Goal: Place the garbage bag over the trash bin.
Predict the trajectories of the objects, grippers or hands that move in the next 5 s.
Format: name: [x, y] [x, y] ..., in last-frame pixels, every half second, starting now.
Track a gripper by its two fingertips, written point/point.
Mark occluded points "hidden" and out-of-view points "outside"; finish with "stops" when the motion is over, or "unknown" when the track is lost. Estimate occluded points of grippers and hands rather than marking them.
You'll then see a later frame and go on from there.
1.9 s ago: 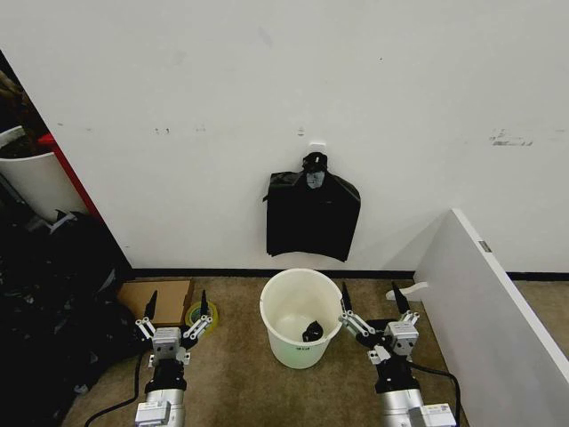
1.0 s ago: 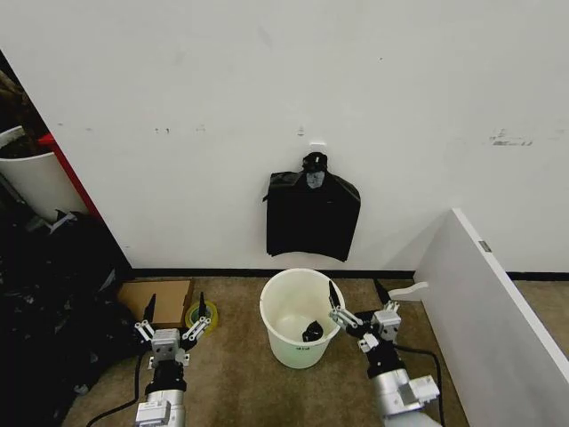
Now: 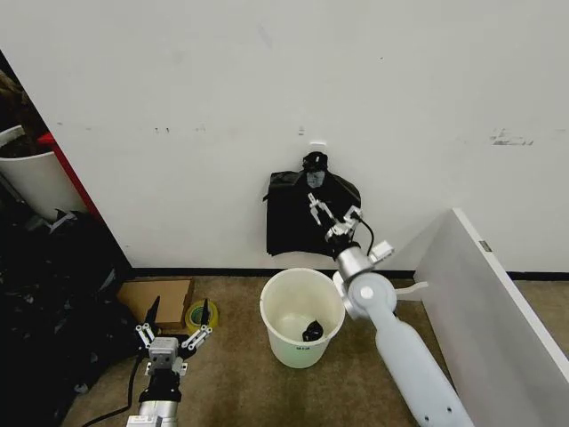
black garbage bag: [312, 213] [312, 213] [312, 213] [311, 213] [311, 213] [313, 215] [312, 217] [311, 228] [312, 236] [313, 242] [308, 244]
robot's left gripper: [160, 297]/[204, 299] [156, 299]/[202, 298] [154, 302]/[201, 301] [152, 302]/[199, 300] [155, 301]/[201, 299] [159, 300]/[204, 298] [161, 299]/[205, 297] [161, 299]/[205, 297] [162, 299]/[206, 297] [162, 299]/[206, 297] [169, 284]/[214, 285]
robot's right gripper: [319, 200]/[308, 186] [313, 189]/[306, 173] [320, 188]/[313, 173] [315, 181]/[311, 175] [317, 181]/[317, 181] [312, 220]/[312, 220] [312, 259]/[312, 259] [306, 300]/[306, 300] [307, 318]/[307, 318] [309, 325]/[309, 325] [306, 301]/[306, 301]

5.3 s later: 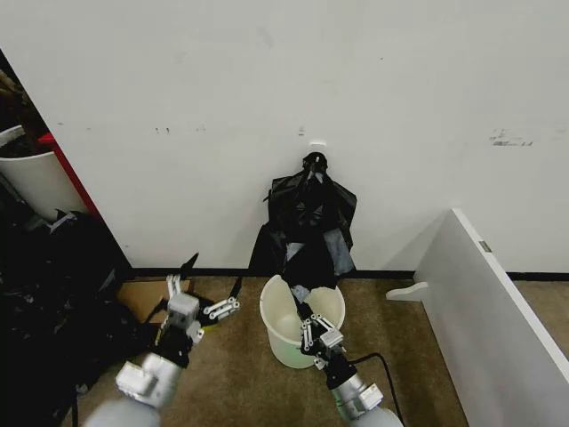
black garbage bag: [303, 244] [300, 242] [300, 242] [300, 242] [300, 242] [300, 243] [298, 243] [295, 243] [292, 243] stops
robot's left gripper: [195, 259]/[238, 273] [221, 227]/[252, 251] [273, 206]/[298, 234] [286, 224]/[306, 253] [287, 230]/[300, 248] [291, 237]/[294, 240] [281, 224]/[281, 224] [264, 215]/[264, 216] [264, 220]/[264, 220] [263, 224]/[263, 224] [261, 224]/[261, 224]
robot's right gripper: [299, 298]/[298, 298] [288, 293]/[288, 293] [291, 289]/[291, 289] [291, 289]/[291, 290] [292, 290]/[291, 290] [291, 291]/[291, 291] [292, 289]/[292, 289] [324, 274]/[306, 280] [341, 261]/[306, 270] [344, 265]/[312, 265] [342, 264]/[320, 262]

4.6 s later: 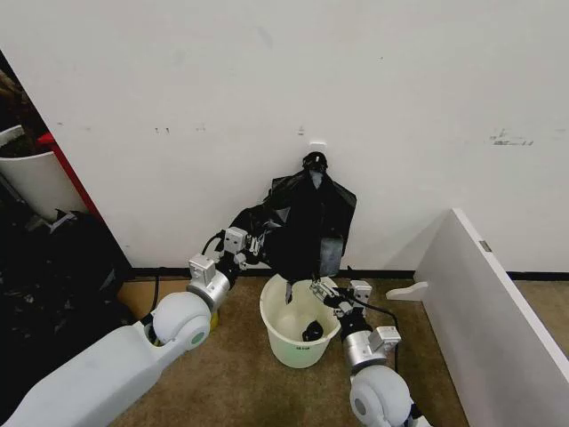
black garbage bag: [290, 243] [289, 245] [289, 247] [293, 249] [300, 251] [299, 271] [303, 282] [305, 289] [305, 296] [302, 302] [297, 308]
robot's left gripper: [263, 224]/[263, 224] [262, 225]/[262, 225] [258, 228]/[259, 228] [253, 251]/[253, 251] [263, 224]/[263, 224] [261, 235]/[261, 235] [278, 242]/[278, 242] [287, 253]/[287, 253] [270, 274]/[270, 274] [251, 288]/[251, 288] [255, 291]/[255, 291]
robot's right gripper: [346, 267]/[315, 264] [339, 263]/[321, 261] [330, 262]/[330, 262] [331, 279]/[331, 279] [345, 256]/[344, 256] [340, 264]/[340, 264] [344, 270]/[343, 270] [343, 280]/[342, 280] [336, 303]/[336, 303] [342, 315]/[342, 315] [329, 321]/[329, 321]

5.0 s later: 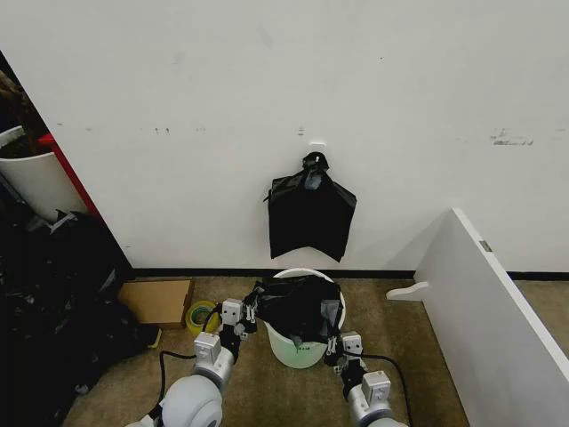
black garbage bag: [297, 308] [296, 311] [296, 315] [294, 320] [293, 325] [293, 328] [293, 328] [293, 329] [296, 330] stops
robot's left gripper: [255, 291]/[255, 291] [253, 300]/[253, 300] [248, 314]/[248, 314] [242, 323]/[243, 323] [241, 330]/[241, 330] [239, 331]/[239, 331] [237, 328]/[237, 328] [229, 329]/[242, 332] [214, 333]/[246, 342] [230, 338]/[265, 347] [238, 334]/[273, 342]
robot's right gripper: [329, 321]/[329, 321] [342, 323]/[342, 323] [343, 335]/[343, 335] [341, 342]/[340, 342] [340, 346]/[340, 346] [342, 345]/[342, 345] [343, 344]/[343, 344] [348, 343]/[335, 346] [358, 348]/[326, 355] [361, 350]/[327, 358] [366, 344]/[330, 349]

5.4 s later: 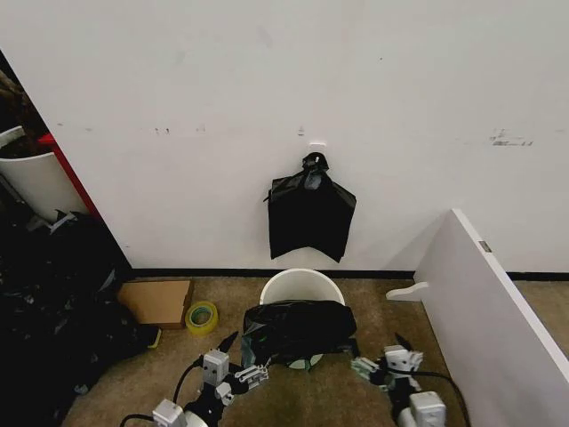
black garbage bag: [298, 332] [298, 332] [298, 332] [298, 332] [298, 332] [300, 332] [303, 331] [305, 325] [306, 315] [304, 306] [301, 302]
white trash bin: [302, 317] [302, 317] [302, 317] [302, 317] [302, 317] [303, 317] [308, 316] [315, 310] [323, 308] [327, 307] [330, 309]
robot's left gripper: [237, 332]/[271, 343] [213, 334]/[247, 335] [199, 337]/[235, 334] [198, 343]/[235, 341] [201, 341]/[237, 338] [203, 345]/[239, 342] [205, 346]/[241, 344] [211, 342]/[247, 340] [216, 340]/[252, 339] stops
robot's right gripper: [395, 334]/[356, 339] [408, 283]/[375, 289] [362, 264]/[339, 274] [342, 268]/[322, 278] [333, 274]/[318, 282] [327, 281]/[324, 283] [328, 282]/[328, 282] [343, 278]/[342, 278] [359, 291]/[358, 290] [367, 298]/[366, 298] [373, 312]/[372, 311]

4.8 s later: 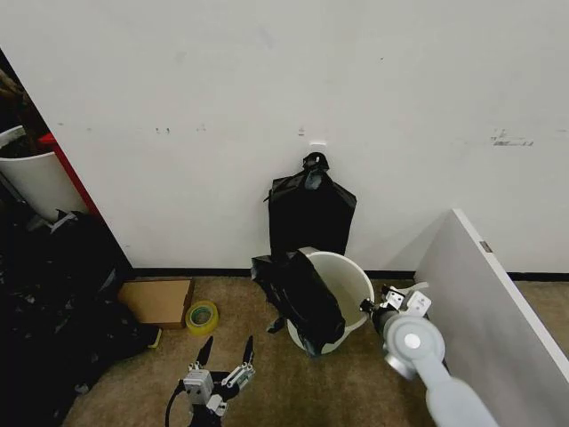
black garbage bag: [300, 300] [302, 306] [296, 312] stops
white trash bin: [327, 303] [333, 317] [326, 320] stops
robot's left gripper: [217, 340]/[253, 340] [218, 340]/[254, 340] [210, 343]/[247, 342] [210, 340]/[247, 340] [210, 341]/[247, 341] [216, 340]/[253, 340] [222, 315]/[258, 317] [221, 316]/[255, 317] [223, 315]/[257, 316] [232, 300]/[265, 302] [255, 307]/[286, 310]
robot's right gripper: [367, 304]/[366, 303] [369, 324]/[368, 323] [358, 330]/[357, 329] [357, 334]/[355, 331] [363, 340]/[348, 324] [397, 323]/[369, 301] [395, 299]/[360, 292] [338, 294]/[306, 309] [325, 294]/[303, 304] [319, 295]/[314, 297] [321, 297]/[321, 297]

